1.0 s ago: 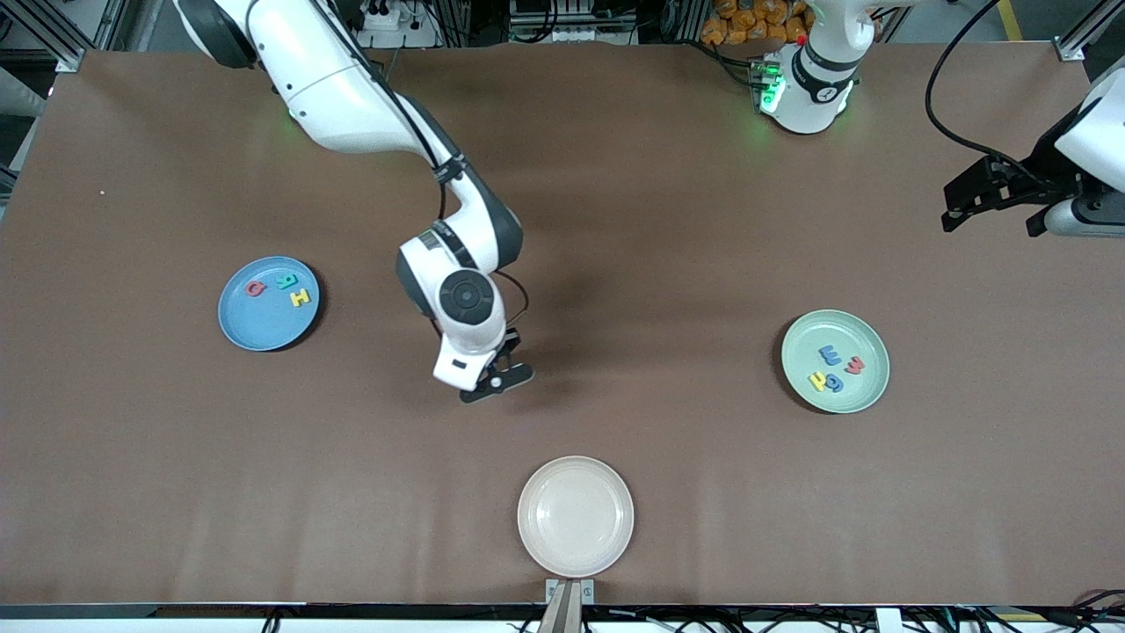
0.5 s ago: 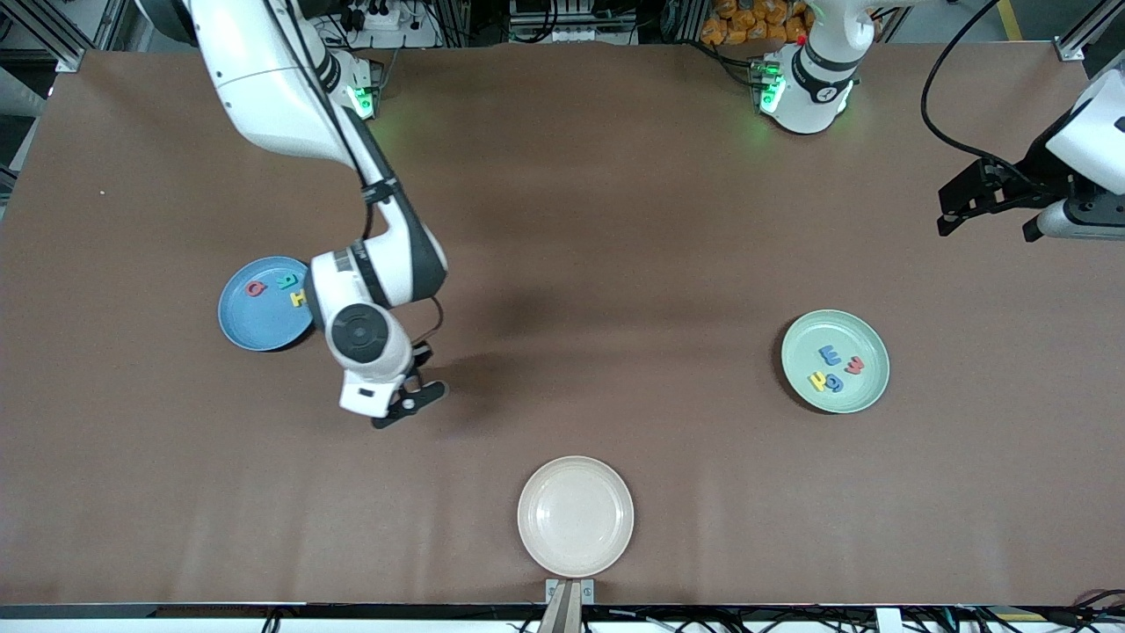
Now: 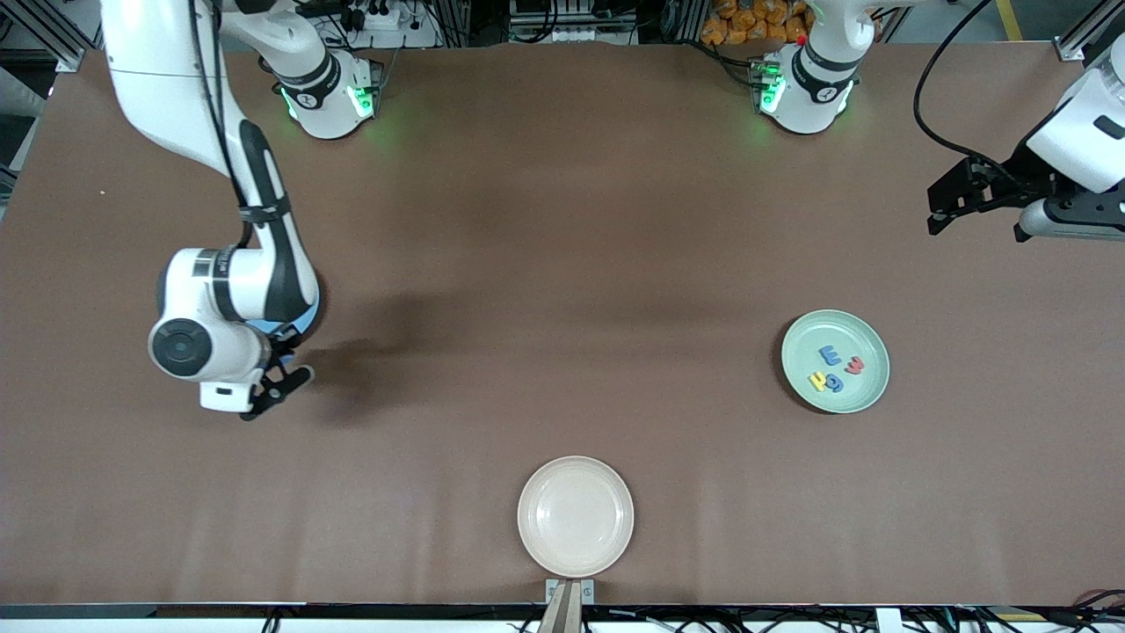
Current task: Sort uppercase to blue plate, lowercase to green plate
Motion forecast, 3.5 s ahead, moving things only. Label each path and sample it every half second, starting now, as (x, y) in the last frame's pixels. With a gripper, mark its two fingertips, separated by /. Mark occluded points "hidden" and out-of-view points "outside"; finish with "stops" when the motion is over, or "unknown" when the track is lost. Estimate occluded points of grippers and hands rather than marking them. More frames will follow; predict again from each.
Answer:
blue letter W: (281, 362) hidden hidden (271, 318) stops
robot's right gripper: (275, 362)/(290, 351) (261, 326)/(275, 317) (260, 321)/(275, 311) (239, 334)/(269, 316) (216, 333)/(252, 320) (174, 306)/(226, 298) (90, 269)/(157, 263) (55, 253)/(125, 249)

